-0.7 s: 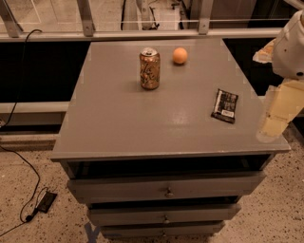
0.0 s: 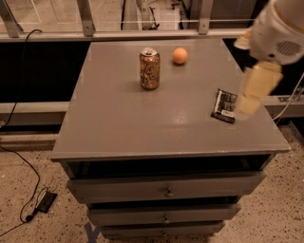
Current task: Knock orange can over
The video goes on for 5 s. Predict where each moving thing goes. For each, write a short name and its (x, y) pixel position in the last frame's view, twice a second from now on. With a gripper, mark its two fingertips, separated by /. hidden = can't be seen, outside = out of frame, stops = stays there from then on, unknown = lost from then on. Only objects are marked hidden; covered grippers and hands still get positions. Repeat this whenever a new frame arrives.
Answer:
robot gripper: (241, 117)/(235, 44) (212, 102)/(210, 40) (184, 88)/(186, 37) (163, 78)/(168, 35) (158, 83)/(166, 44) (158, 82)/(169, 40) (154, 84)/(166, 45) (148, 84)/(160, 54) (144, 78)/(151, 59) (143, 75)/(149, 58) (143, 75)/(148, 56)

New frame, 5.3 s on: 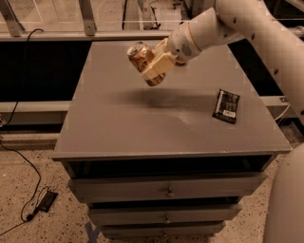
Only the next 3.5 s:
orange soda can: (146, 64) (157, 67) (175, 69) (187, 74) (191, 78) (195, 94) stops
robot gripper: (144, 76)/(147, 56) (156, 79)/(158, 58) (175, 82)/(175, 62) (189, 86)/(187, 66) (193, 89)/(191, 69) (192, 102)/(191, 55) (194, 94)/(196, 44) (197, 86)/(200, 34)

